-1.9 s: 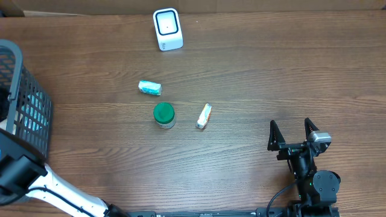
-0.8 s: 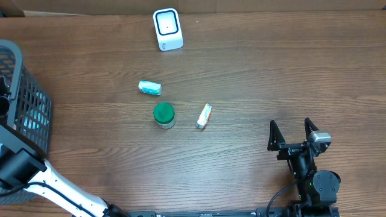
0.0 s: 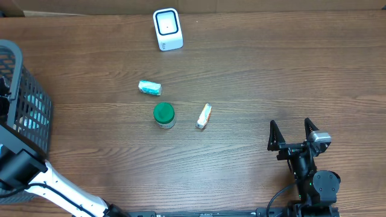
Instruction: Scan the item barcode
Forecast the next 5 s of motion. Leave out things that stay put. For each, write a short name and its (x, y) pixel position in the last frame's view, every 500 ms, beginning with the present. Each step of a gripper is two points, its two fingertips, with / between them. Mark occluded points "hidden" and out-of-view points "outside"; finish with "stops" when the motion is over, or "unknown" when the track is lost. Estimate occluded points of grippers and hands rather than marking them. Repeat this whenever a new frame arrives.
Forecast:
teal wipes packet: (30, 113) (14, 119) (7, 116) (16, 75) (102, 51) (197, 67) (219, 89) (232, 102) stops
robot's left gripper: (29, 110)/(29, 110) (5, 112)/(5, 111) (1, 111)/(1, 111) outside (110, 43)/(110, 43) (210, 65)/(211, 65) (241, 92)/(241, 92) (230, 92)/(245, 90) (159, 33)/(183, 30) outside/(20, 50) outside

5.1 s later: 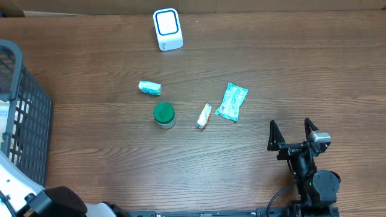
large cream plastic pouch: (10, 129) (10, 129) (10, 129) (10, 129) (10, 129) (10, 129) (10, 129) (10, 128) (11, 127) (7, 108) (2, 85)
robot's left gripper: outside outside outside/(8, 106) outside/(13, 107) outside/(25, 114) outside/(15, 122) outside/(17, 124) (5, 126)/(11, 124) (8, 129)/(14, 126) outside outside

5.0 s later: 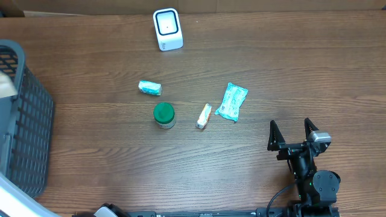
large cream plastic pouch: (2, 85) (78, 89) (129, 115) (137, 123) stops
robot's left gripper: outside (80, 79)/(85, 77) (126, 97)/(126, 97) (123, 105)/(136, 99) (80, 70)/(111, 62) (12, 81)/(47, 64) outside/(36, 71) stops
robot's right gripper: (273, 122)/(304, 119) (273, 122)/(304, 119) (273, 122)/(304, 119) (273, 122)/(304, 119) (273, 122)/(304, 119) (273, 122)/(304, 119) (273, 122)/(304, 119) (273, 122)/(304, 119) (272, 122)/(303, 119) (262, 116)/(290, 111) (250, 69)/(274, 67)

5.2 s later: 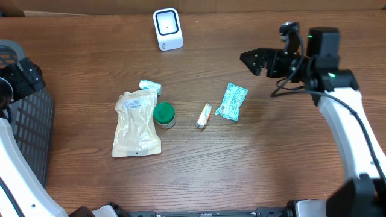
teal wipes packet: (232, 102) (232, 102) (232, 102) (233, 104) (236, 106) (236, 106) (236, 106) (237, 104) (237, 101) (237, 98) (230, 91)
robot's right gripper: (241, 60)/(262, 58) (209, 74)/(233, 73) (210, 74)/(220, 74) (213, 85)/(223, 85) (236, 93)/(247, 95) (256, 78)/(272, 82) (257, 97)/(270, 101) (247, 105)/(259, 109) (242, 106)/(247, 108) (244, 110)/(244, 110) (244, 82)/(244, 82)

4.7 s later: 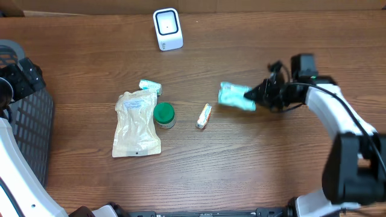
teal wipes packet: (237, 96) (225, 88) (212, 75) (190, 30) (177, 7) (176, 11) (174, 15) (213, 39) (252, 62) (276, 81) (276, 92)
robot's right gripper: (247, 94)/(247, 94) (237, 82)/(237, 82) (224, 83)/(224, 83) (204, 19)/(204, 19) (183, 6)/(183, 6) (179, 18)/(179, 18) (180, 14)/(180, 14) (228, 0)/(228, 0) (287, 54)/(287, 54) (284, 96)/(284, 96) (280, 100)/(297, 110)

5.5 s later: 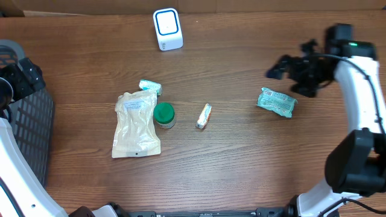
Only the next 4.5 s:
small orange tissue pack: (204, 116) (204, 116) (204, 116) (204, 116) (208, 117) (212, 119) (216, 120) (224, 118) (233, 116) (233, 115)
robot's right gripper: (263, 77)/(285, 88) (211, 95)/(231, 96) (203, 98)/(221, 101) (203, 113)/(220, 115) (222, 110)/(240, 111) (228, 111)/(241, 112) (207, 114)/(208, 114) (208, 127)/(208, 127) (225, 120)/(225, 120) (245, 105)/(251, 106)

